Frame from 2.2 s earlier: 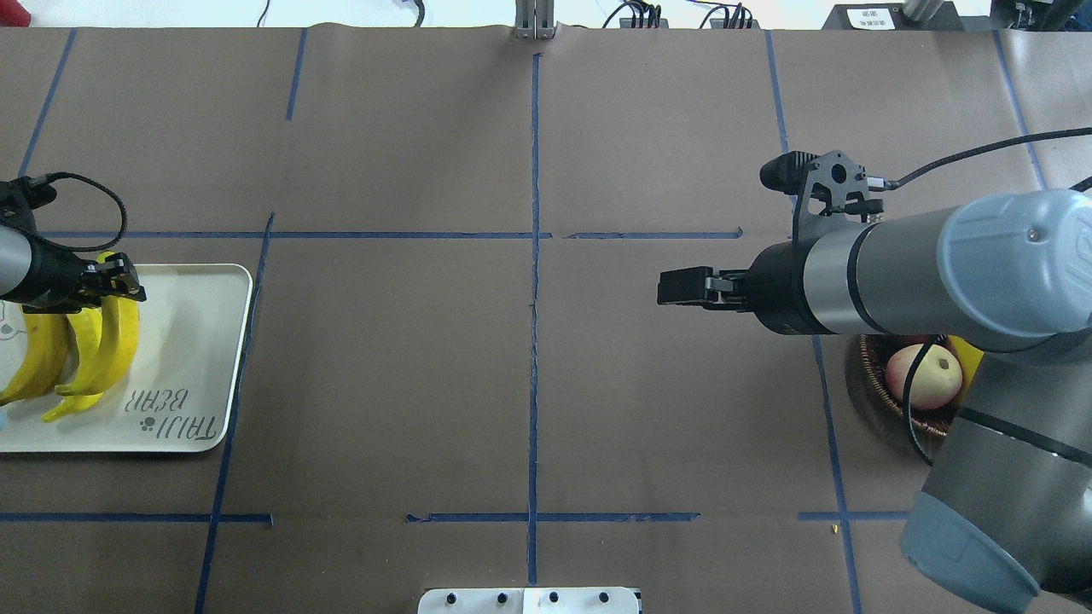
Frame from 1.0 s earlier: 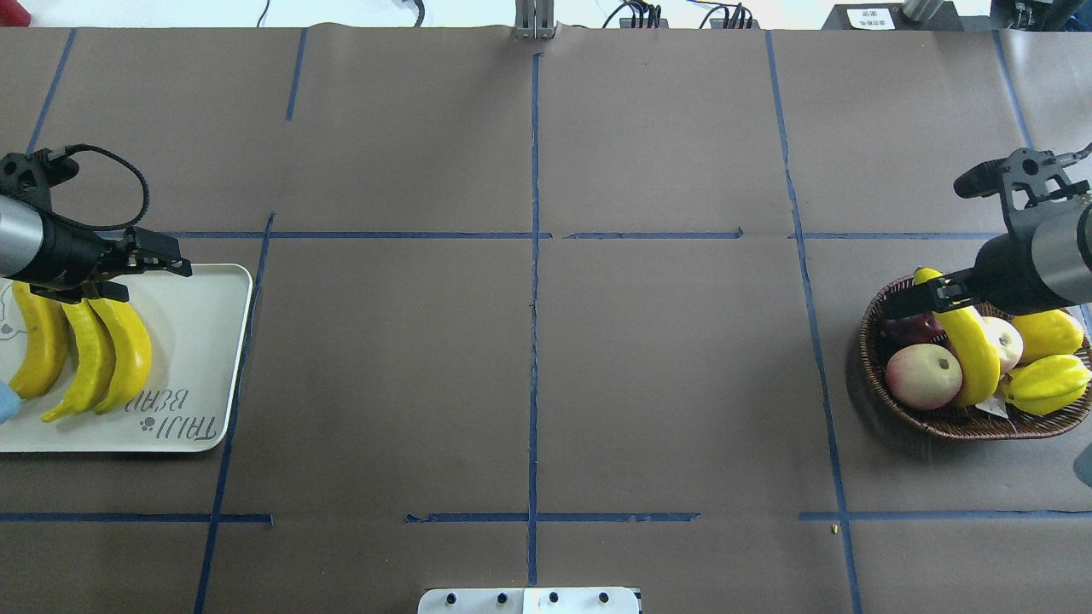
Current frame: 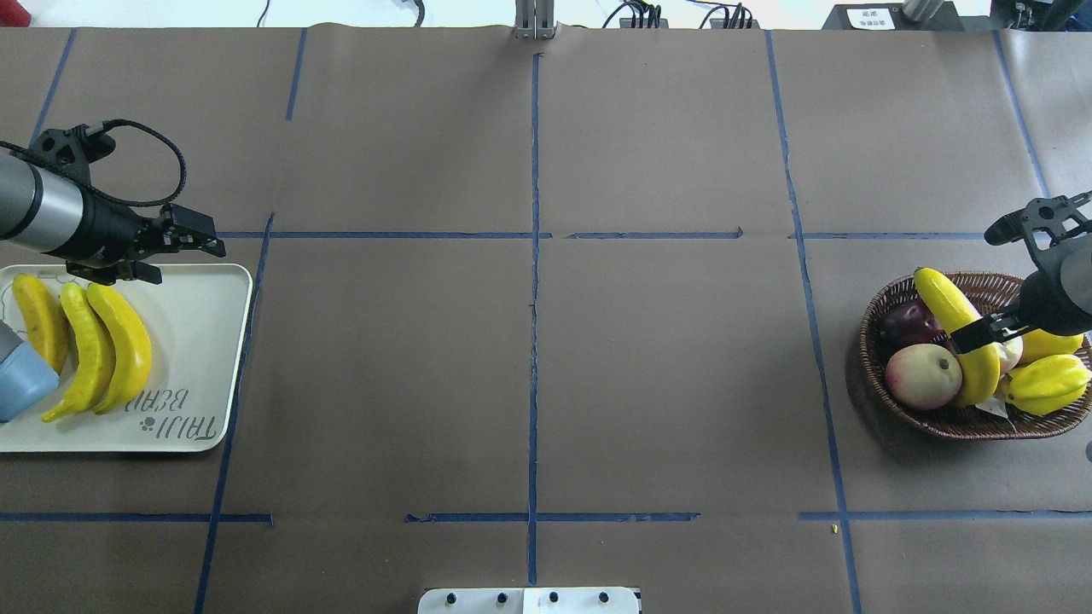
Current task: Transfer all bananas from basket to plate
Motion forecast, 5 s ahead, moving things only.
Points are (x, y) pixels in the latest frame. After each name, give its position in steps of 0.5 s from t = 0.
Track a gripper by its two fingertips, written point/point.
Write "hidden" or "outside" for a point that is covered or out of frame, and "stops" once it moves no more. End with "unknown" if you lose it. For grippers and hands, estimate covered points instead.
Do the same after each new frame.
yellow banana: (966, 336) (967, 335) (969, 335) (956, 314) (930, 262) (826, 231) (658, 257) (568, 305) (542, 320) (530, 321) (493, 324)
robot's left gripper: (155, 276)/(215, 252) (158, 275)/(218, 251) (160, 274)/(220, 250) (160, 273)/(220, 249) (176, 268)/(235, 241) (259, 250)/(315, 219) (365, 237)/(417, 195) (468, 278)/(525, 240) (518, 305)/(574, 271) (539, 299)/(561, 286) (499, 278)/(520, 265)
robot's right gripper: (953, 347)/(1011, 325) (955, 352)/(995, 337) (955, 354)/(989, 341) (978, 340)/(1003, 333) (996, 294)/(1017, 291) (787, 222)/(811, 227) (614, 282)/(639, 286) (535, 340)/(562, 341) (524, 347)/(551, 348) (518, 344)/(555, 346) (517, 338)/(584, 344)

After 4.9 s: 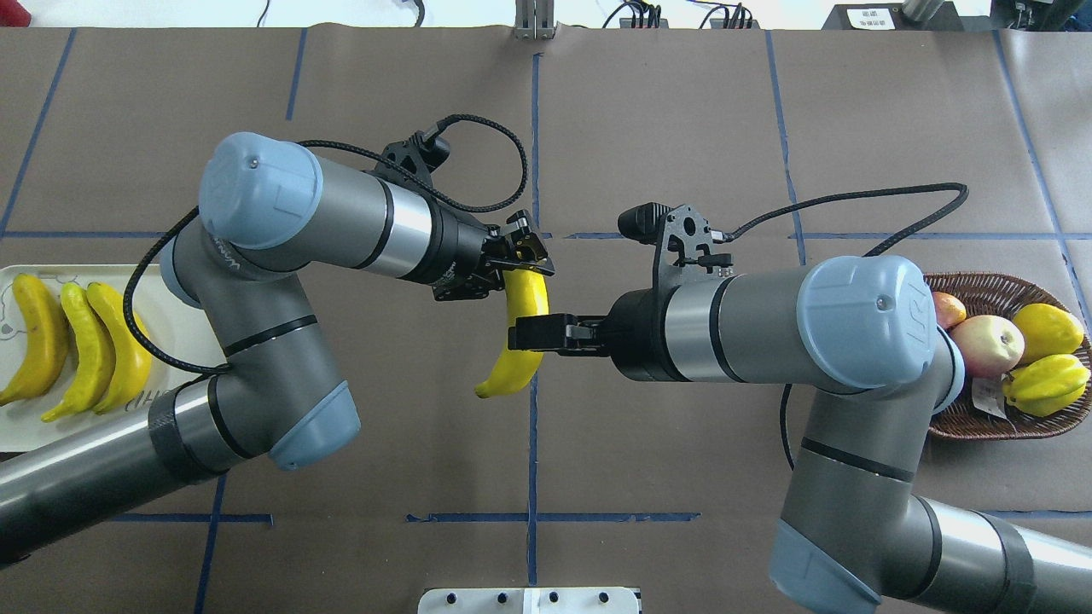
yellow banana: (520, 322) (398, 330) (275, 338) (178, 344) stops
robot's left gripper: (520, 284)/(541, 271) (366, 268)/(386, 257) (219, 296)/(240, 287) (146, 314)/(188, 301) (50, 283)/(118, 273) outside outside outside stops
robot's right gripper: (512, 340)/(578, 345) (581, 302)/(646, 313) (688, 240)/(751, 255) (746, 220)/(808, 233) (880, 203)/(948, 197) (1057, 205)/outside outside outside outside outside outside

